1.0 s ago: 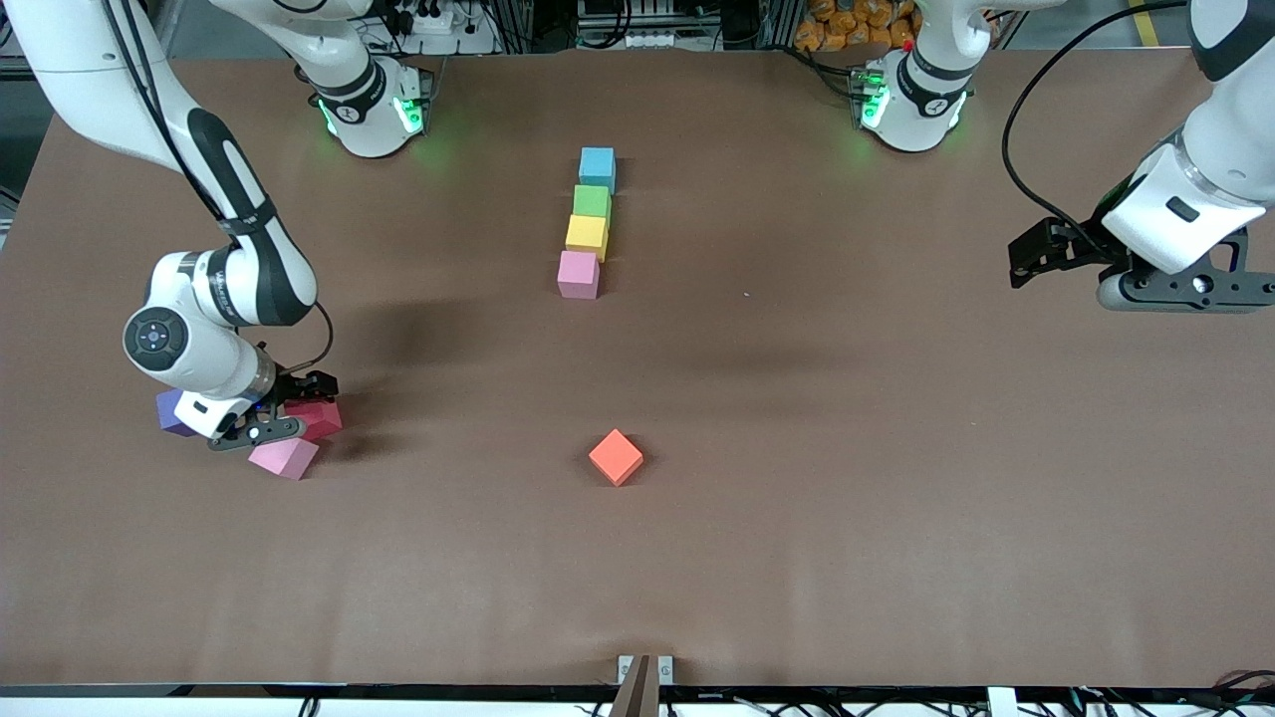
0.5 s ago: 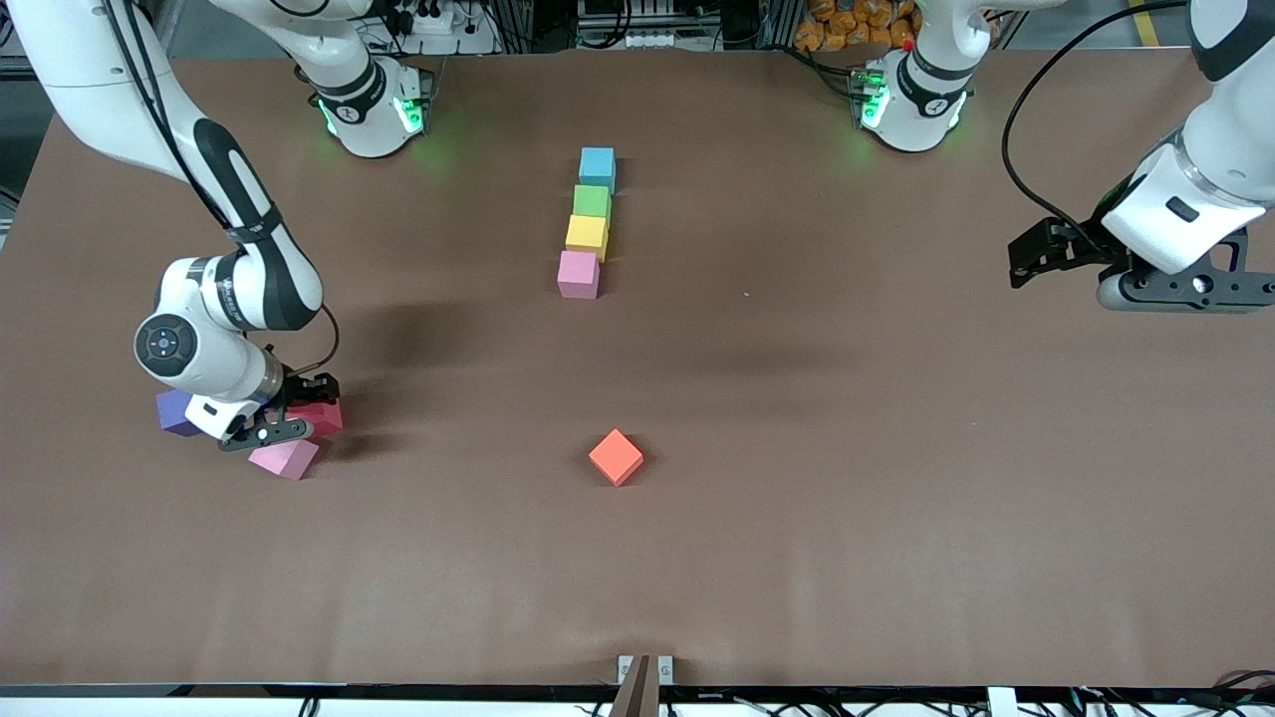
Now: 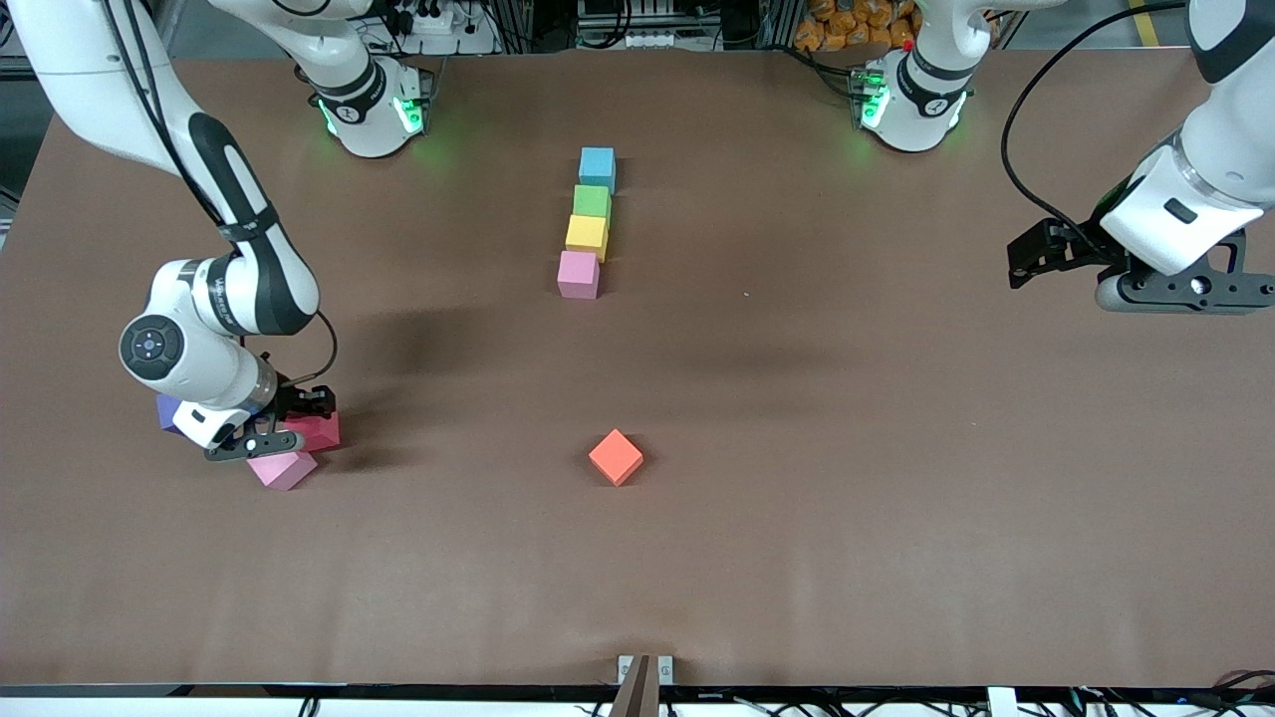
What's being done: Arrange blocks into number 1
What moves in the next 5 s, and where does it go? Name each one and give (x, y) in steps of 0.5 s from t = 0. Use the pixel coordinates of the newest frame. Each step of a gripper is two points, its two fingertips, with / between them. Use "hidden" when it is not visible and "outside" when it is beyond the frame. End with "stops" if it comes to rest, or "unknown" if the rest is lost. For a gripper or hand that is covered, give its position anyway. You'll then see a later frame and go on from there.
red block: (313, 428) (379, 413) (473, 377) (548, 340) (575, 323) (574, 318) stops
robot's right gripper: (295, 418)/(326, 413) (364, 399)/(395, 399) (471, 354)/(502, 360) (541, 318)/(570, 324) (562, 303)/(592, 308) (557, 303)/(586, 308) (561, 302)/(590, 306) (559, 302)/(592, 306) (538, 320)/(589, 329) (467, 336)/(524, 350) (328, 342)/(391, 353)

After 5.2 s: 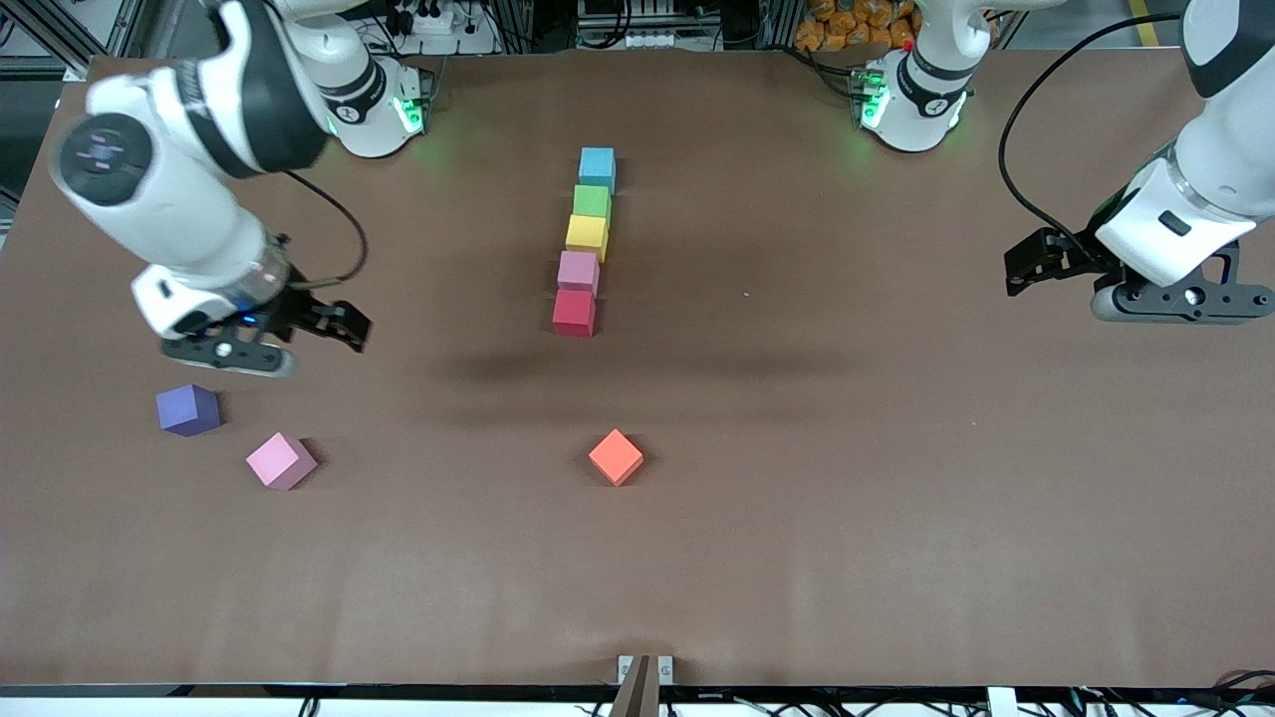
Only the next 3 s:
robot's right gripper: (294, 336)/(360, 345) (163, 307)/(236, 316) (131, 307)/(205, 315) (128, 306)/(203, 313) (105, 308)/(182, 312) (84, 297)/(158, 308) (74, 283)/(147, 296)

